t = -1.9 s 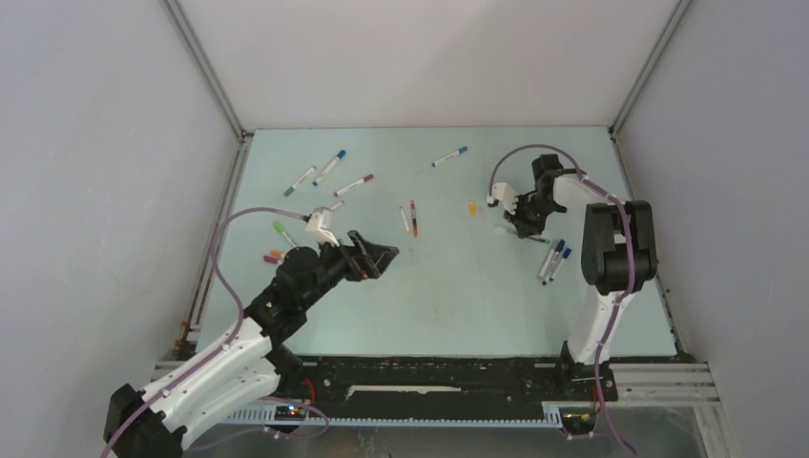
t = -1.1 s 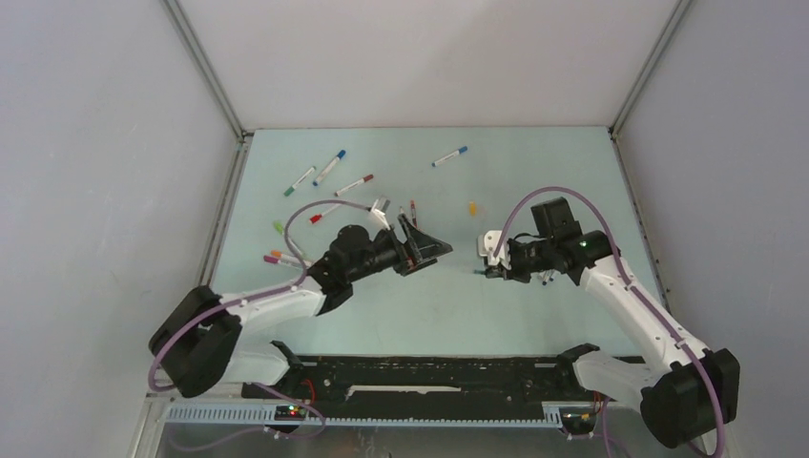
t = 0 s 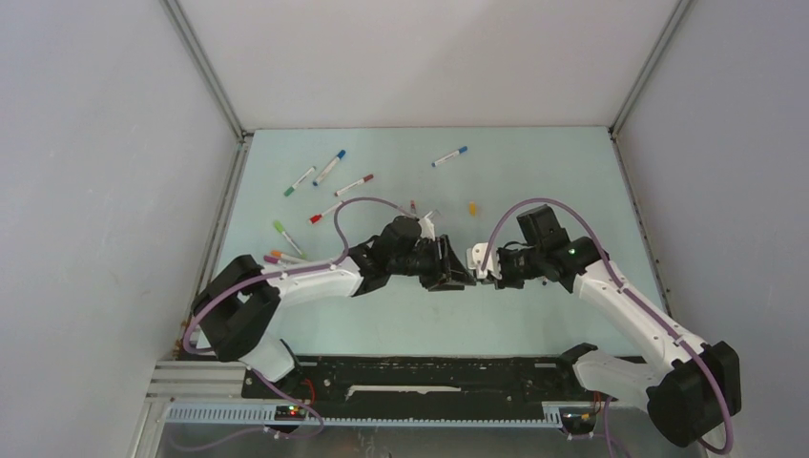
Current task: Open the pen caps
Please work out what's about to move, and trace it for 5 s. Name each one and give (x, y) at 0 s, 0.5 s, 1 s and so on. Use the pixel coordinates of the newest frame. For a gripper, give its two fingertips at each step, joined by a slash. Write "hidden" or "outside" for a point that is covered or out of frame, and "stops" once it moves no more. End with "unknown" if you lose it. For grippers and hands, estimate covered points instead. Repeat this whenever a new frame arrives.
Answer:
thin green pen: (496, 282) (494, 283) (465, 241) (445, 209) (465, 208) (473, 205) (476, 209) (486, 200) (498, 186) (508, 178) (497, 213)
clear pen cap: hidden hidden hidden hidden hidden (456, 228) (456, 232) (460, 242) (465, 253) (469, 263) hidden
robot's left gripper: (465, 287)/(475, 282) (473, 285)/(474, 285) (454, 263)/(455, 263) (432, 229)/(433, 229) (452, 227)/(452, 227) (463, 227)/(464, 227) (430, 215)/(448, 222) (455, 246)/(467, 250) (471, 251)/(471, 251) (474, 280)/(474, 280) (420, 263)/(420, 263)
robot's right gripper: (481, 279)/(481, 279) (481, 281)/(480, 281) (492, 271)/(496, 242) (484, 209)/(488, 211) (473, 201)/(475, 209) (468, 207)/(468, 207) (475, 206)/(475, 206) (472, 212)/(472, 212) (470, 215)/(470, 215) (507, 172)/(507, 172) (489, 222)/(489, 222)

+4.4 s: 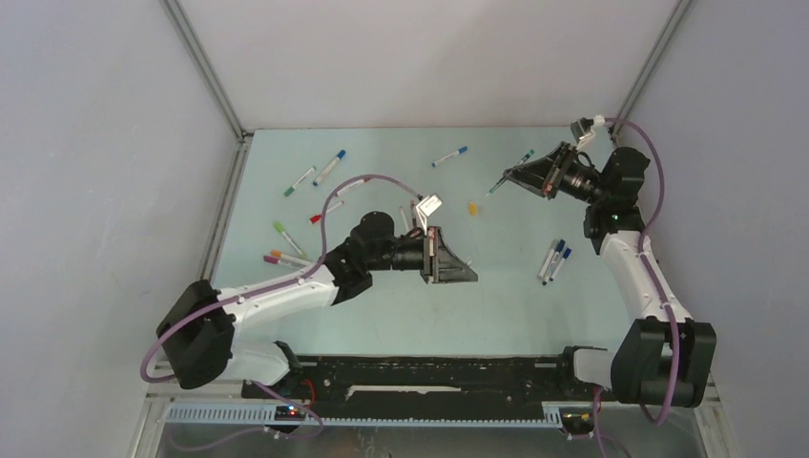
thin green pen: (509, 173) (498, 209) (489, 236) (490, 235) (494, 244) (494, 239) (490, 235) (478, 232) stops
clear pen cap: (469, 263) hidden hidden hidden hidden hidden (382, 258) stops
robot's left gripper: (476, 275)/(476, 275) (429, 266)/(430, 266) (380, 264)/(380, 264) (371, 262)/(372, 262) (372, 270)/(372, 270) (375, 267)/(375, 267) (379, 262)/(380, 261) (378, 261)/(380, 260) (375, 262)/(381, 260) (365, 263)/(379, 258) (328, 237)/(359, 231)
robot's right gripper: (505, 173)/(505, 173) (491, 213)/(491, 213) (485, 242)/(485, 242) (490, 244)/(490, 244) (493, 247)/(494, 247) (491, 243)/(493, 244) (491, 237)/(494, 238) (491, 237)/(495, 238) (490, 236)/(494, 238) (502, 223)/(508, 222) (532, 241)/(561, 230)

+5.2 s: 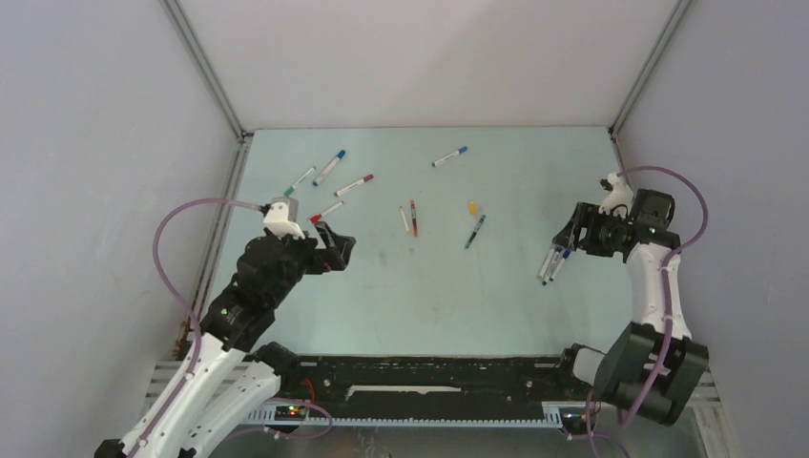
short white marker with blue end: (560, 264) (560, 264) (560, 264) (560, 264) (567, 267) (569, 267) (574, 262) (539, 270) (503, 279) (484, 287) (485, 287)
blue marker cap: (566, 253) (566, 253) (566, 253) hidden (566, 253) (566, 253) (572, 248) (534, 258) (493, 268) (472, 277) (473, 278)
robot's left gripper: (319, 239)/(352, 238) (311, 237)/(348, 241) (303, 236)/(341, 239) (304, 236)/(341, 239) (303, 236)/(341, 239) (304, 236)/(342, 239) (313, 237)/(349, 242) (365, 237)/(387, 239) (427, 261)/(448, 257) (454, 273)/(471, 268) (470, 279)/(479, 277)
robot's right gripper: (554, 239)/(576, 243) (556, 257)/(566, 261) (561, 261)/(568, 263) (557, 264)/(564, 266) (566, 266)/(571, 267) (569, 267)/(571, 267) (574, 264)/(574, 264) (543, 241)/(543, 241) (491, 274)/(491, 274) (484, 287)/(484, 287) (484, 287)/(484, 287)

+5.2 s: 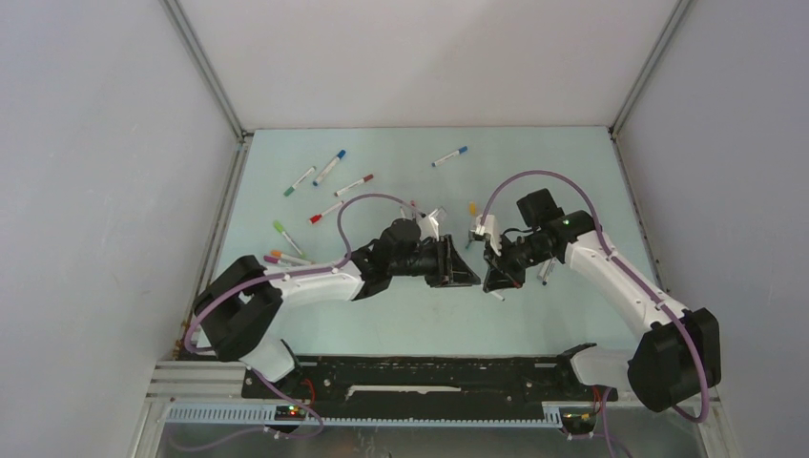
short white marker with blue end: (485, 287) (485, 288) (484, 290) (485, 290) (480, 271) (467, 237) (466, 216) (484, 220) (492, 219) (493, 231) (492, 247)
blue marker cap: (474, 278) hidden hidden hidden hidden hidden (456, 225) (473, 227) (480, 230) (482, 245) (483, 263)
robot's left gripper: (474, 283)/(480, 281) (476, 286)/(479, 285) (476, 286)/(482, 285) (478, 287)/(479, 286) (467, 262)/(468, 262) (447, 224)/(449, 224) (459, 216)/(461, 217) (479, 225)/(481, 226) (474, 223)/(497, 237) (442, 220)/(466, 236) (476, 274)/(493, 287)
robot's right gripper: (484, 287)/(484, 287) (483, 288)/(483, 288) (483, 290)/(483, 290) (483, 292)/(483, 292) (505, 270)/(511, 251) (500, 255)/(498, 236) (494, 209)/(493, 221) (489, 208)/(486, 219) (490, 213)/(490, 213) (499, 224)/(499, 224) (490, 239)/(490, 239)

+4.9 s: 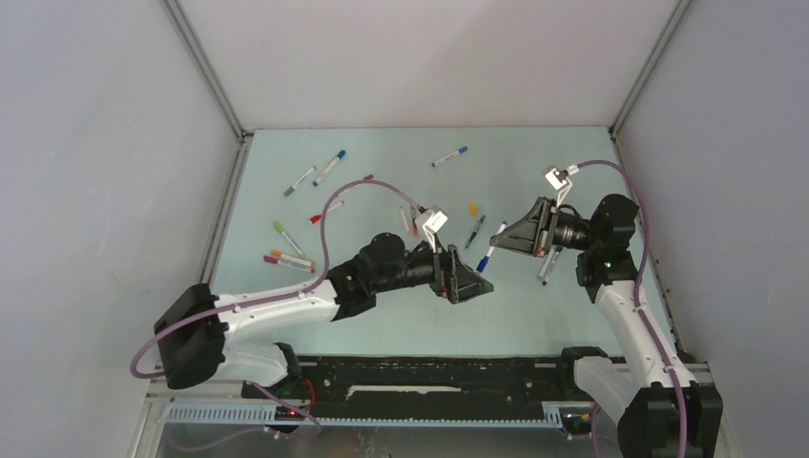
short white marker with blue end: (492, 247) (490, 248) (498, 225) (505, 203) (509, 201) (502, 222) (496, 237) (493, 236) (479, 232) stops
blue marker cap: (483, 263) (482, 264) (481, 269) (480, 274) (467, 275) hidden hidden hidden hidden hidden hidden
robot's left gripper: (474, 272)/(492, 285) (485, 275)/(497, 283) (490, 276)/(490, 276) (493, 274)/(493, 275) (475, 288)/(475, 288) (425, 269)/(426, 269) (398, 266)/(399, 266) (395, 267)/(395, 267) (391, 270)/(392, 270) (393, 258)/(394, 258) (399, 262)/(399, 262)
robot's right gripper: (490, 239)/(490, 239) (488, 241)/(488, 241) (485, 243)/(485, 243) (498, 205)/(498, 205) (506, 195)/(506, 195) (500, 228)/(500, 228) (493, 236)/(493, 237) (493, 235)/(498, 238) (493, 227)/(499, 231) (519, 216)/(525, 215) (522, 219)/(527, 218)

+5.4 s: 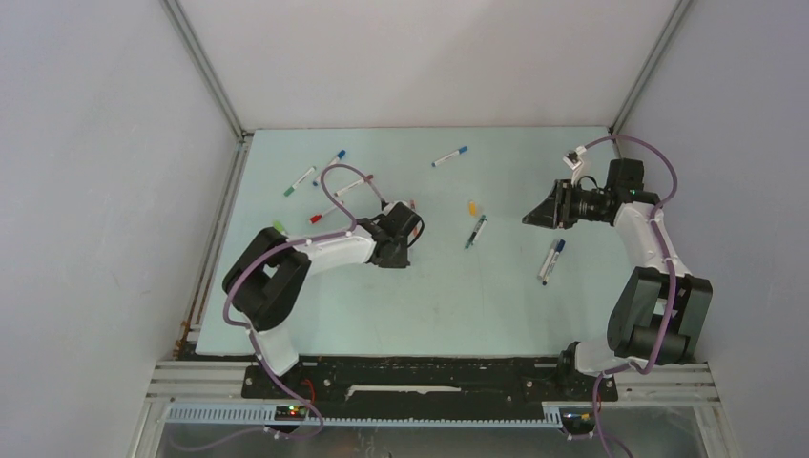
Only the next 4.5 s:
white marker with blue cap and black end: (552, 262) (552, 262) (552, 262) (552, 262) (552, 262) (552, 262) (553, 262) (560, 262) (567, 263) (570, 264)
robot's left gripper: (394, 264)/(400, 264) (391, 258)/(401, 258) (364, 220)/(387, 221) (325, 230)/(354, 232) (321, 237)/(351, 239) stops
robot's right gripper: (524, 219)/(529, 218) (528, 222)/(533, 220) (530, 243)/(545, 234) (551, 240)/(566, 239) (555, 253)/(563, 254) (554, 258)/(562, 259) (554, 260)/(561, 261) (561, 261)/(567, 262) (566, 261)/(570, 262) (572, 263)/(572, 263)

